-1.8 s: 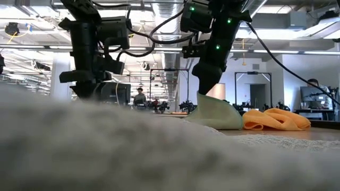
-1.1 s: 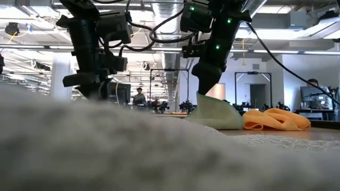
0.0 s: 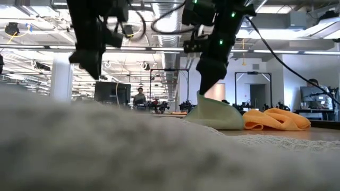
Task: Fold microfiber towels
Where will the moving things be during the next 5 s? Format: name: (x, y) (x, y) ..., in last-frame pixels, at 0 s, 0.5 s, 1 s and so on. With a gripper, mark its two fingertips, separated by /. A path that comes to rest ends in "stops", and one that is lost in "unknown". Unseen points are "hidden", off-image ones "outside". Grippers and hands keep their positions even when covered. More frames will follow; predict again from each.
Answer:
light green microfiber towel: (180, 117) (178, 119) (177, 121) (173, 122) (165, 119) (153, 113) (137, 105) (120, 102) (114, 101) (112, 101) (110, 101)
robot's left gripper: (99, 73)/(97, 78) (89, 48)/(89, 49) (87, 43)/(85, 44) (87, 44)/(85, 44) (87, 44)/(85, 44) (87, 44)/(85, 44) (87, 44)/(85, 44) (85, 44)/(83, 44) stops
robot's right gripper: (201, 95)/(203, 88) (214, 81)/(209, 75) (235, 121)/(225, 112) (232, 131)/(225, 120) (221, 123)/(220, 123) (169, 97)/(169, 96) (136, 74)/(137, 74) (109, 74)/(110, 74) (103, 64)/(103, 64) (107, 70)/(108, 69) (98, 68)/(99, 68)

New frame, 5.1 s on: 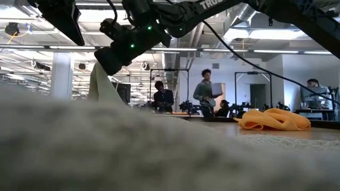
light green microfiber towel: (109, 101) (108, 103) (109, 108) (110, 112) (110, 112) (110, 112) (110, 112) (110, 112) hidden hidden (58, 86)
robot's left gripper: (83, 45)/(81, 45) (83, 46)/(81, 45) (83, 46)/(81, 45) (70, 59)/(66, 60) (69, 86)/(63, 88) (78, 98)/(72, 102) (85, 108)/(80, 112) (90, 115)/(86, 119) (94, 119)/(89, 125) (86, 119)/(85, 119) (66, 87)/(66, 87)
robot's right gripper: (97, 68)/(99, 67) (91, 69)/(95, 66) (87, 73)/(93, 68) (109, 72)/(113, 70) (139, 30)/(141, 33) outside/(152, 7) (151, 2)/(151, 9) (151, 3)/(152, 10) (153, 5)/(153, 11) (155, 6)/(155, 13) (161, 9)/(159, 15)

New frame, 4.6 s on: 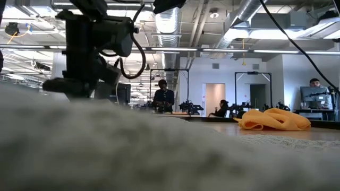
light green microfiber towel: hidden (58, 86) (25, 72) (20, 72) (10, 81) (6, 83) (3, 83) (1, 81) (1, 80) hidden hidden
robot's left gripper: (82, 115)/(82, 115) (60, 79)/(60, 79) (6, 53)/(6, 53) outside outside outside outside outside outside outside outside
robot's right gripper: (156, 6)/(155, 12) (164, 6)/(162, 13) outside/(171, 5) stops

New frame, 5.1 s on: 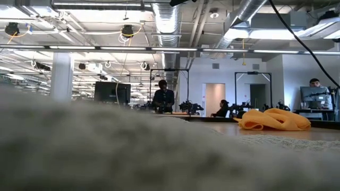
grey waffle-weave towel: (154, 144) (154, 144) (154, 144) (154, 144) (154, 144) (154, 144) (156, 148) (158, 149) (157, 147) (145, 140) (140, 137)
robot's left gripper: outside outside outside (68, 42)/(47, 33) (84, 121)/(64, 124) (99, 128)/(84, 130) (101, 134)/(88, 137) (115, 131)/(108, 135) (128, 127)/(125, 131) (132, 124)/(132, 128) (135, 109)/(134, 111)
robot's right gripper: outside/(171, 5) outside/(171, 5) outside/(183, 3) outside/(192, 8) stops

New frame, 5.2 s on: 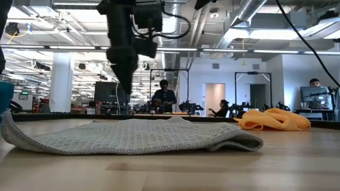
grey waffle-weave towel: (137, 136) (137, 136) (137, 136) (137, 136) (137, 136) (137, 136) (136, 135) (120, 124) (100, 110) (99, 106) (101, 106)
robot's left gripper: (129, 94)/(128, 95) (101, 106)/(100, 105) (99, 115)/(100, 114) (95, 123)/(97, 122) (95, 125)/(98, 123) (92, 125)/(95, 123) (92, 124)/(92, 124) (96, 80)/(96, 80) (95, 56)/(95, 56) (111, 44)/(111, 44) (114, 45)/(114, 45)
robot's right gripper: outside/(196, 9) outside/(196, 9) outside/(196, 9) outside/(196, 9) outside/(196, 9) outside/(196, 9) (201, 0)/(196, 9) (189, 15)/(186, 21) (162, 26)/(159, 28) (145, 51)/(140, 51) (127, 63)/(122, 60)

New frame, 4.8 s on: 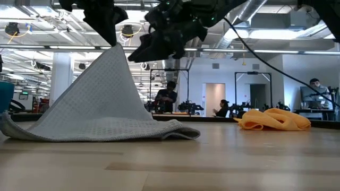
grey waffle-weave towel: (101, 106) (101, 106) (100, 101) (98, 100) (97, 101) (97, 101) (98, 100) (99, 94) (98, 90) (92, 78) (85, 65)
robot's left gripper: (115, 45)/(115, 45) (115, 45)/(115, 45) (118, 34)/(118, 34) (108, 9)/(108, 9) (93, 14)/(93, 14) (98, 32)/(98, 32) (103, 27)/(103, 27) (112, 15)/(112, 15) (103, 11)/(103, 11) outside outside
robot's right gripper: (134, 60)/(128, 58) (127, 63)/(119, 61) (141, 70)/(129, 70) (146, 73)/(133, 75) (138, 63)/(127, 63) (126, 43)/(114, 40) (122, 37)/(111, 35) (128, 42)/(115, 40) (139, 52)/(123, 51) (151, 63)/(134, 63) (175, 79)/(156, 82)

